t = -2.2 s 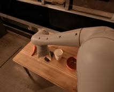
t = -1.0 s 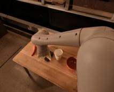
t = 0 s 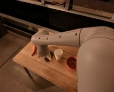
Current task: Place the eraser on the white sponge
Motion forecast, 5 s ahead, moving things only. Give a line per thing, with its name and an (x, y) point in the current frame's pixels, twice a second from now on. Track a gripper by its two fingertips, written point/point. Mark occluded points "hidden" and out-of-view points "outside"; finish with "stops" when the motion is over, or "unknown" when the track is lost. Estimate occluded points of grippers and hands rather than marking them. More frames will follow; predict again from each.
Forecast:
robot's right gripper: (40, 61)/(51, 59) (40, 61)/(51, 59) (40, 58)/(51, 58) (42, 52)/(52, 55) (35, 52)/(46, 53) (43, 52)/(53, 53) (42, 52)/(52, 53) (43, 53)/(53, 54) (44, 53)/(53, 54) (44, 54)/(53, 55) (44, 54)/(53, 56)

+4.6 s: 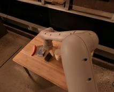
black eraser: (49, 56) (49, 56) (49, 56) (48, 55) (47, 54) (46, 53) (42, 51) (40, 49) (40, 49) (41, 49) (41, 50)
robot's right gripper: (44, 54)/(53, 56) (44, 54)/(53, 56) (45, 55)/(54, 56) (47, 55)/(51, 56) (48, 55)/(49, 55) (48, 51)/(48, 51) (43, 49)/(44, 49) (40, 48)/(41, 48) (41, 48)/(41, 48) (42, 48)/(43, 48) (42, 49)/(43, 49)

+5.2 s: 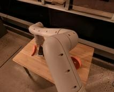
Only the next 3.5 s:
robot's right gripper: (42, 49)/(43, 49) (40, 50)/(44, 50) (39, 50)/(45, 50) (39, 51)/(46, 51) (39, 51)/(46, 50) (38, 48)/(45, 48) (39, 46)/(46, 45) (39, 45)/(49, 45)

